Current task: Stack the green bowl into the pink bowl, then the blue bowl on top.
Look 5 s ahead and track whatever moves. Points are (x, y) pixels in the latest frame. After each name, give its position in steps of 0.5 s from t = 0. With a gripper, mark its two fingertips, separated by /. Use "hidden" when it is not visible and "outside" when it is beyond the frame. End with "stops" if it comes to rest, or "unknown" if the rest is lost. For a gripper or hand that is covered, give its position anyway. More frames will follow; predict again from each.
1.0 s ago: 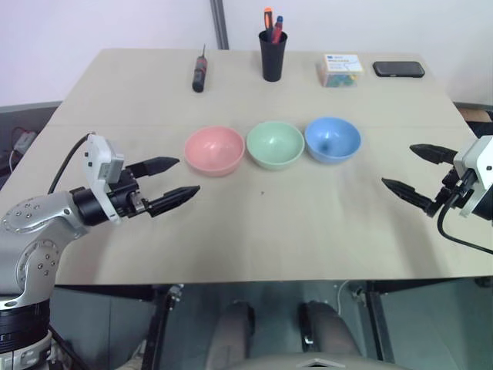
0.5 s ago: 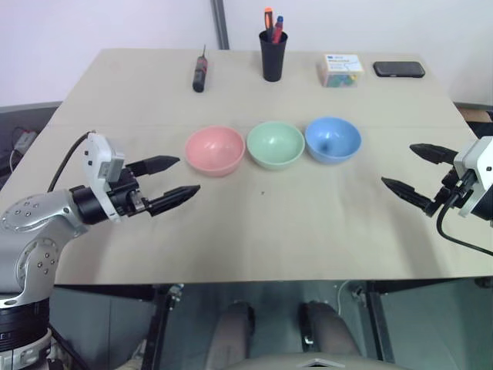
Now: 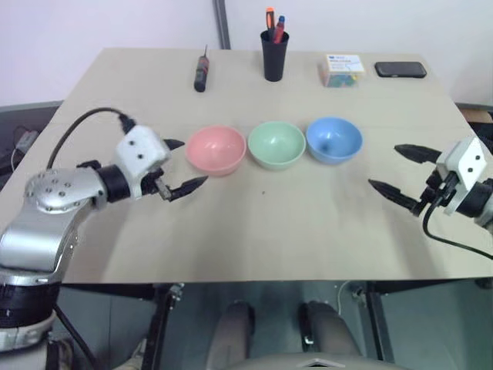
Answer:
pink bowl: (215, 150) (215, 150) (219, 151) (260, 192) (268, 193) (271, 193) (271, 193) (266, 194) (268, 193) (265, 191) (264, 190)
green bowl: (276, 145) (276, 145) (276, 145) (282, 143) (282, 144) (284, 137) (277, 118) (268, 144) (278, 197) (268, 190) (266, 189)
blue bowl: (334, 140) (334, 140) (334, 140) (337, 140) (337, 140) (341, 139) (340, 137) (335, 136) (335, 136) (335, 136) (333, 127)
left gripper: (186, 143)/(209, 177) (202, 143)/(214, 187) (211, 160)/(208, 173) (248, 207)/(251, 220) (255, 173)/(247, 197) (243, 128)/(240, 147) (269, 142)/(267, 147) (243, 163)/(243, 169) (263, 185)/(242, 211) (232, 165)/(238, 198) (205, 174)/(220, 209)
right gripper: (394, 147)/(367, 180) (371, 155)/(349, 189) (367, 160)/(344, 196) (373, 162)/(348, 197) (374, 161)/(348, 196) (370, 158)/(344, 193) (368, 160)/(341, 195) (376, 161)/(348, 196) (374, 160)/(347, 194) (352, 140)/(332, 172) (331, 129)/(318, 155)

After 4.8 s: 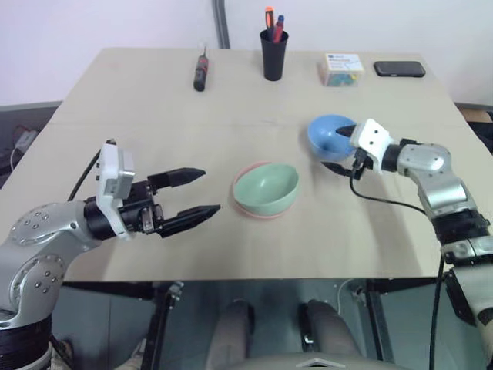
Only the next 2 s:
blue bowl: (335, 136) (329, 112) (298, 134) (271, 172) (270, 180)
left gripper: (206, 172)/(221, 206) (202, 177)/(219, 213) (199, 178)/(216, 215) (197, 179)/(214, 215) (199, 181)/(218, 215)
right gripper: (335, 130)/(320, 162) (325, 128)/(314, 145) (294, 157)/(287, 167) (268, 187)/(267, 202) (307, 168)/(299, 198)

